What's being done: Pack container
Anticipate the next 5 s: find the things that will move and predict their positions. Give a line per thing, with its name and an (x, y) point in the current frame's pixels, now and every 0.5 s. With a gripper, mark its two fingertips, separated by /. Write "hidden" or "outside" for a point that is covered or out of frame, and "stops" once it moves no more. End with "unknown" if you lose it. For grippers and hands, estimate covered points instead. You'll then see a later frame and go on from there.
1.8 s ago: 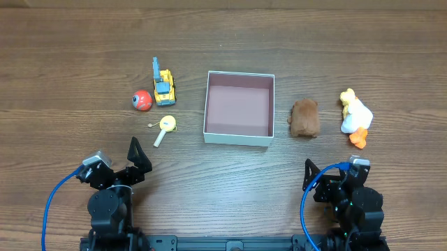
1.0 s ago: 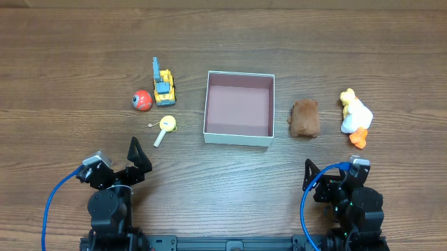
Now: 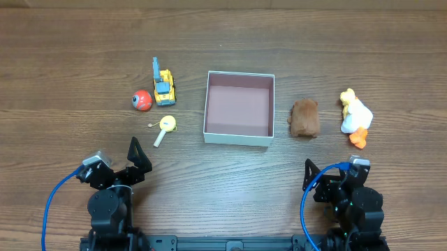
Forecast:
brown plush animal: (305, 118) (305, 118) (305, 118) (305, 118) (305, 118) (305, 118) (305, 118) (305, 118) (305, 118) (277, 110) (242, 100)
left gripper: (98, 152)/(133, 137) (98, 152)/(133, 137) (106, 149)/(140, 137) (113, 146)/(147, 138) (118, 139)/(153, 133) (116, 114)/(153, 109) (124, 95)/(155, 92) (128, 95)/(156, 92) stops
right gripper: (307, 159)/(347, 160) (307, 159)/(347, 160) (303, 157)/(338, 156) (299, 154)/(329, 152) (295, 149)/(321, 146) (292, 129)/(321, 130) (295, 110)/(324, 112) (294, 113)/(322, 115) (298, 115)/(316, 119) (273, 110)/(287, 114) (240, 102)/(254, 106)

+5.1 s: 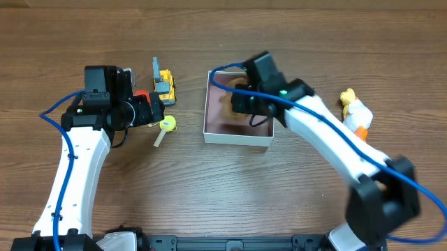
brown plush animal: (235, 98) (226, 102) (226, 107) (225, 107) (224, 107) (224, 107) (224, 107) (224, 107) (224, 107) (227, 108) (229, 109)
white and yellow plush duck: (356, 117) (356, 117) (356, 117) (356, 117) (356, 117) (353, 116) (337, 107) (284, 94) (258, 102) (258, 106) (260, 107)
right gripper: (233, 100)/(247, 105) (220, 103)/(236, 107) (216, 105)/(244, 109) (309, 78)/(338, 87) (344, 106)/(373, 120) (349, 110)/(364, 119) (334, 105)/(349, 113) (282, 96)/(297, 102) (253, 103)/(269, 108) (247, 96)/(273, 102) (270, 89)/(300, 96)

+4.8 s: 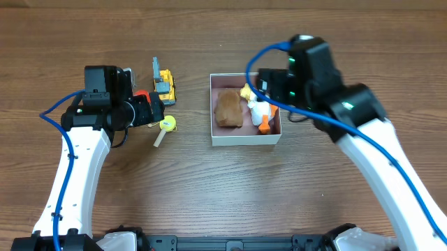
yellow toy excavator: (163, 84) (163, 84) (163, 84) (164, 88) (165, 94) (165, 89) (196, 88) (233, 110) (236, 126) (235, 131) (235, 132)
left gripper: (129, 96)/(156, 93) (129, 91)/(162, 87) (130, 86)/(167, 80) (140, 88)/(176, 84) (150, 94)/(176, 91) (155, 86)/(174, 84) (188, 81)/(207, 86) (231, 99)/(245, 112) (238, 116)/(246, 130) (240, 118)/(248, 133) (176, 108)/(197, 120)
right gripper: (259, 88)/(289, 93) (291, 91)/(321, 100) (324, 94)/(354, 107) (333, 95)/(363, 109) (332, 95)/(362, 110) (332, 97)/(362, 111) (332, 99)/(362, 114) stops

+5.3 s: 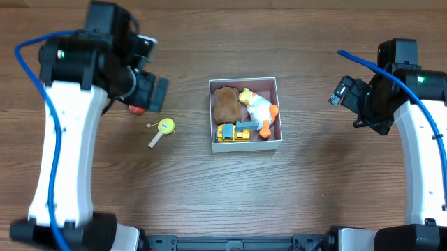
red toy ball: (137, 103) (138, 104) (138, 104) (139, 107) (174, 107) (238, 100) hidden (265, 132) stops
left gripper: (126, 100)/(158, 109) (109, 104)/(144, 102) (121, 104)/(147, 102) (129, 106)/(148, 105) (166, 104)/(183, 106) (230, 96)/(246, 103) (260, 110)/(274, 122) (257, 125)/(273, 136) (254, 120)/(278, 136) (220, 91)/(245, 106) (155, 123)/(191, 131)

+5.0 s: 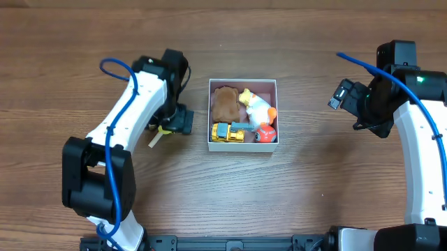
yellow rattle drum: (163, 130) (163, 130) (164, 130) (166, 130) (164, 120) (222, 73) (264, 99) (261, 100) stops
left gripper: (151, 125)/(187, 132) (149, 131)/(176, 140) (151, 135)/(169, 143) (156, 137)/(166, 144) (155, 125)/(163, 130) (208, 81)/(216, 87) (251, 103)/(258, 109) (239, 108)/(254, 117) (143, 105)/(185, 115) (70, 108)/(122, 105) (68, 110)/(120, 107)
right gripper: (331, 105)/(362, 119) (331, 104)/(362, 118) (331, 102)/(362, 116) (332, 101)/(362, 115) (332, 101)/(362, 115) (332, 102)/(362, 116) (331, 104)/(362, 118) (331, 103)/(362, 117) (350, 121)/(395, 129) (351, 165)/(401, 163) (352, 165)/(402, 163)

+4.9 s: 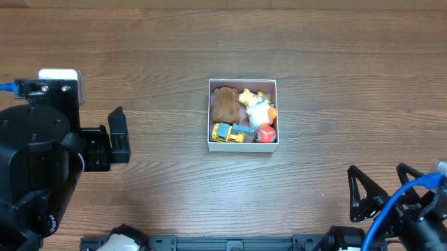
left gripper: (68, 110)/(120, 107) (68, 110)/(120, 107) (68, 110)/(121, 107) (68, 110)/(121, 107) (68, 110)/(121, 107) (49, 104)/(104, 96) (29, 98)/(86, 85) (46, 112)/(97, 97) (92, 142)/(131, 128) (98, 148)/(137, 136) (100, 149)/(138, 137)
right gripper: (351, 166)/(400, 164) (356, 161)/(408, 161) (331, 144)/(374, 144) (315, 144)/(352, 143) (312, 146)/(348, 144) stops

